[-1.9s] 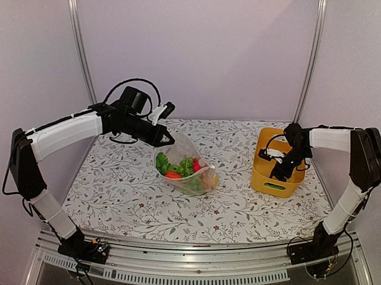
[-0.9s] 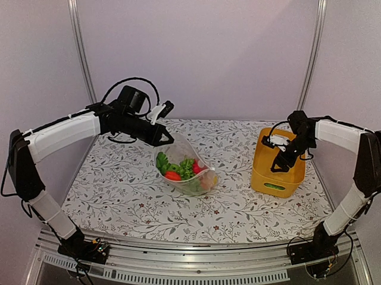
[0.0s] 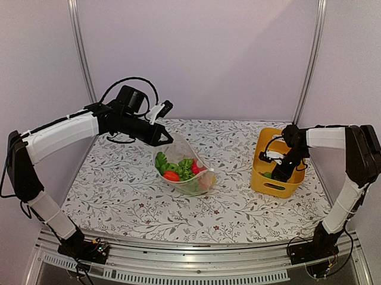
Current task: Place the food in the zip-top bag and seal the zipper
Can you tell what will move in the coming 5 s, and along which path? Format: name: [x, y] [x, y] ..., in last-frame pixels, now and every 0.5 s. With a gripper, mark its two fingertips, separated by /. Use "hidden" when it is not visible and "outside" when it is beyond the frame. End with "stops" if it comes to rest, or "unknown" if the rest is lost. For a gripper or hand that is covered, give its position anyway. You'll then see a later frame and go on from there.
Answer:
green toy cucumber: [273, 182] [275, 182] [277, 182] [282, 171] [275, 147] [243, 136] [193, 148] [180, 160] [181, 167] hidden hidden
robot's right gripper: [272, 183]/[277, 175] [273, 171]/[278, 165] [273, 173]/[281, 167] [274, 172]/[280, 168] [273, 131]/[277, 128] [229, 123]/[231, 116] [179, 147]/[179, 136] [164, 160]/[163, 151] [175, 172]/[176, 158] [181, 193]/[178, 176] [178, 190]/[177, 182]

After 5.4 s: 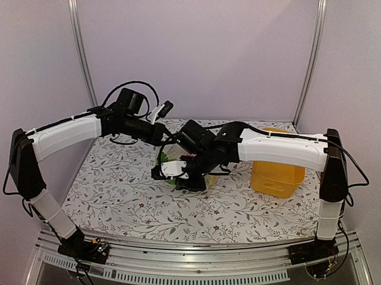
clear zip-top bag: [185, 167] [182, 172] [185, 182] [188, 188] [190, 194] [191, 194] [192, 193] [191, 189] [190, 183] [188, 180] [186, 180]
green toy cucumber: hidden [173, 166] [180, 180] [188, 191] [196, 202] [198, 202] [200, 201] [202, 188] [200, 176] [197, 172] [194, 172]
robot's left gripper: [176, 141]/[176, 141] [160, 128]/[167, 134] [162, 157]/[165, 169] [174, 172]/[175, 185] [179, 194]/[179, 210] [187, 201]/[189, 214] [195, 199]/[195, 201] [196, 183]/[196, 184] [194, 172]/[194, 172] [190, 167]/[191, 168] [188, 168]/[189, 168]
robot's right gripper: [178, 189]/[178, 185] [184, 175]/[184, 175] [189, 180]/[189, 180] [188, 186]/[188, 185] [192, 187]/[192, 187] [194, 177]/[194, 177] [194, 176]/[194, 175] [234, 163]/[233, 148] [228, 177]/[226, 165] [217, 165]/[217, 155] [212, 160]/[212, 156]

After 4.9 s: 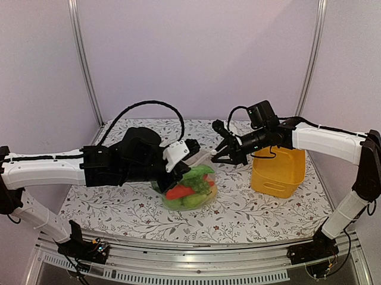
clear zip-top bag: [186, 180] [186, 176] [193, 179] [199, 180] [199, 181] [199, 182] [199, 182] [200, 182] [202, 181] stops
green toy cucumber: [195, 173] [192, 165] [195, 164] [201, 167] [202, 167] [202, 168] [202, 168] [201, 168] [199, 167] [197, 167] [196, 167]
robot's left gripper: [188, 168]/[189, 169] [181, 155]/[186, 161] [207, 131]/[217, 148] [220, 146]/[223, 154] [225, 152]/[226, 156] [225, 153]/[226, 157] [225, 153]/[226, 156] [226, 156]/[226, 158] [224, 154]/[224, 155] [220, 152]/[221, 153] [221, 152]/[221, 154]
robot's right gripper: [213, 160]/[213, 156] [215, 155]/[215, 155] [219, 157]/[219, 157] [224, 160]/[224, 160] [226, 162]/[226, 162] [226, 163]/[226, 163] [227, 163]/[227, 163] [227, 163]/[227, 163] [229, 159]/[229, 159] [226, 162]/[226, 157] [225, 158]/[225, 157]

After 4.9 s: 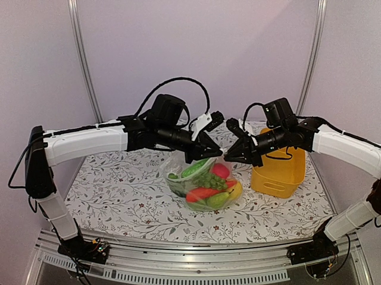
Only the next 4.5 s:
clear zip-top bag: [202, 179] [201, 179] [203, 179] [208, 178] [211, 180] [209, 178] [206, 181] [205, 160] [205, 159] [207, 175]
green toy cucumber: [196, 167] [195, 169] [196, 168] [198, 172] [198, 173] [195, 171] [192, 174] [192, 146] [199, 152] [211, 182]
robot's left gripper: [220, 152]/[221, 153] [222, 150]/[223, 151] [222, 149]/[222, 150] [215, 151]/[216, 152] [195, 162]/[196, 163] [181, 167]/[181, 168] [178, 168]/[178, 170] [183, 156]/[184, 158] [184, 131]/[185, 132] [179, 147]/[189, 164]
robot's right gripper: [225, 159]/[225, 157] [225, 155]/[225, 155] [228, 152]/[228, 152] [234, 147]/[234, 147] [241, 145]/[241, 145] [242, 145]/[242, 145] [239, 150]/[239, 150] [238, 146]/[239, 137] [250, 129]/[254, 120] [256, 135]/[266, 119]

